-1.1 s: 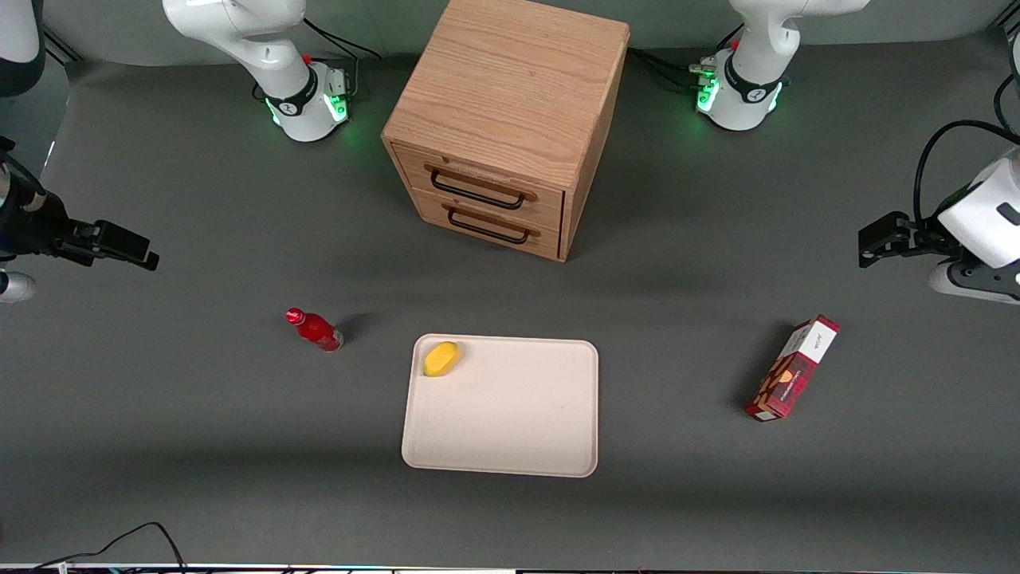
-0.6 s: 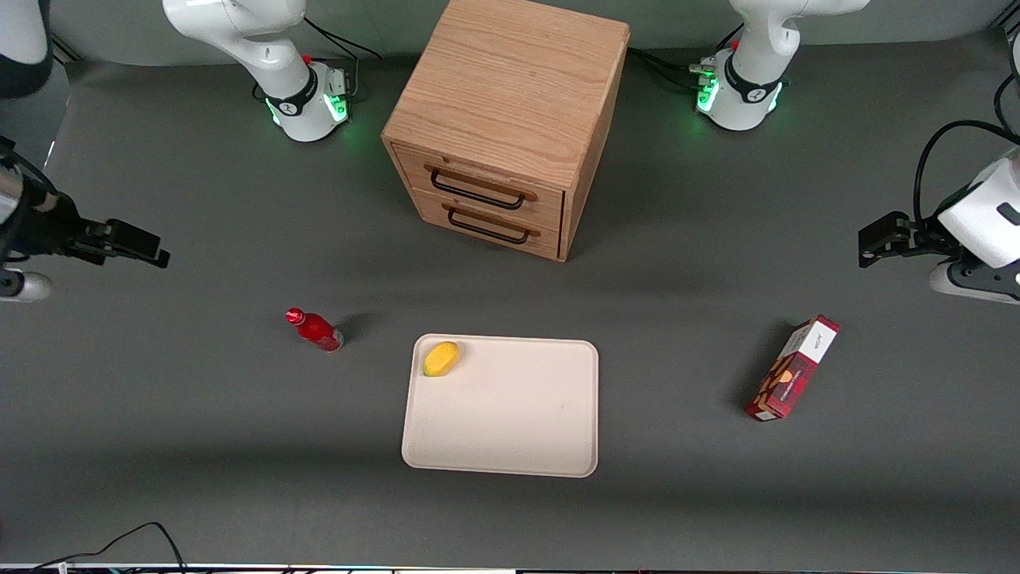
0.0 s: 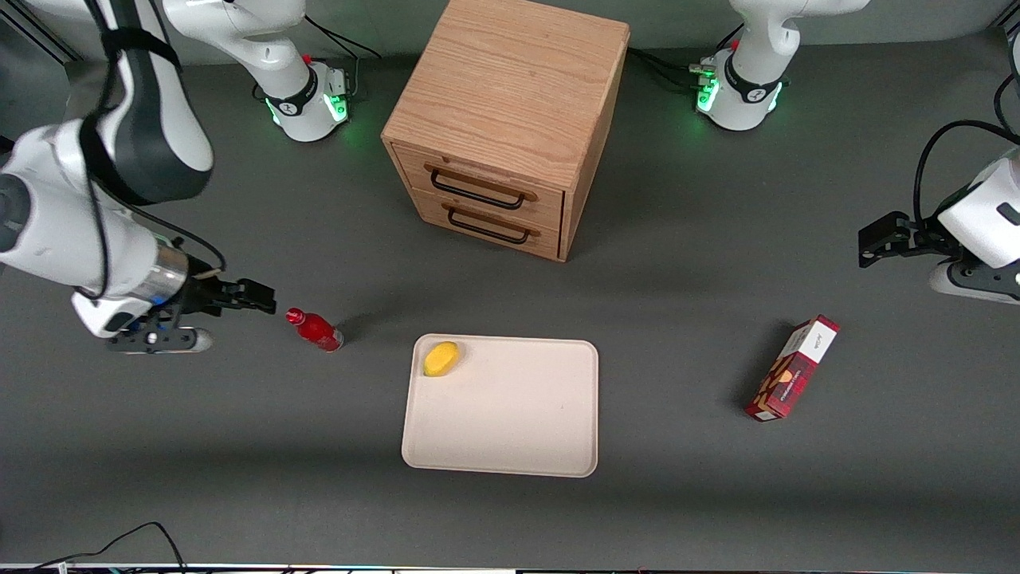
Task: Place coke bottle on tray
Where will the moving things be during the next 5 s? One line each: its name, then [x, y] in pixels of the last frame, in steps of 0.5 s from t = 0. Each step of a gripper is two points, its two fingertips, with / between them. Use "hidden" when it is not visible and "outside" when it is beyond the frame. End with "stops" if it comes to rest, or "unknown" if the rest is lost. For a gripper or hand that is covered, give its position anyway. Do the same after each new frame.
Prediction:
red coke bottle: [316, 330] [316, 330] [316, 330] [316, 330] [287, 319] [262, 314] [302, 341] [350, 371] [396, 407] [409, 422] [413, 426]
gripper: [223, 311]/[273, 309] [260, 317]/[307, 313] [269, 314]/[314, 310] [285, 315]/[308, 313] [274, 311]/[290, 309] [175, 262]/[195, 261] [194, 286]/[213, 285] [324, 358]/[342, 353] [376, 393]/[393, 388] [387, 406]/[403, 402] [391, 408]/[408, 403]

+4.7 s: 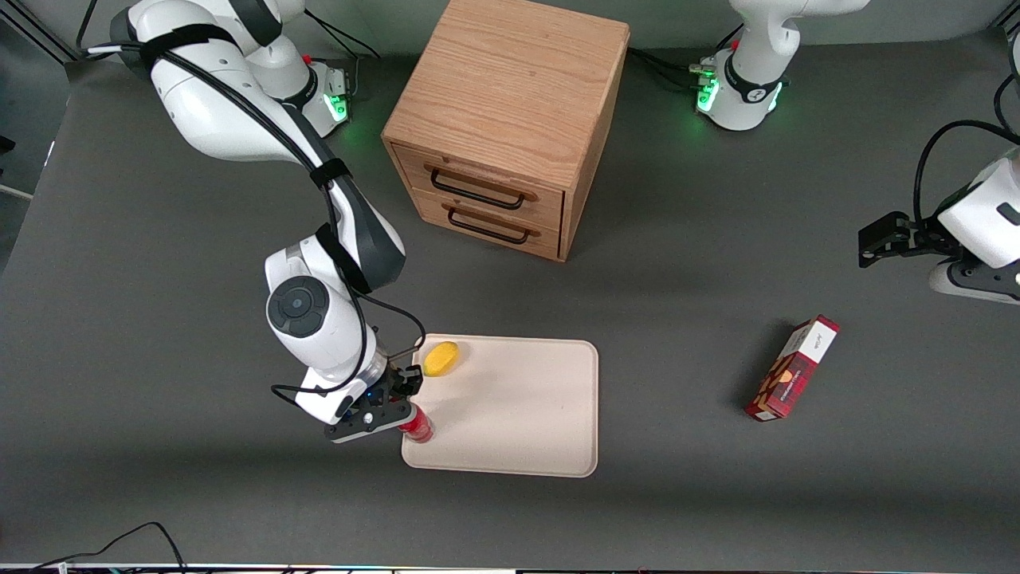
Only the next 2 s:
gripper: [389, 406]/[405, 401] [388, 410]/[410, 404] [363, 418]/[414, 405] [277, 360]/[333, 354] [165, 291]/[223, 289]

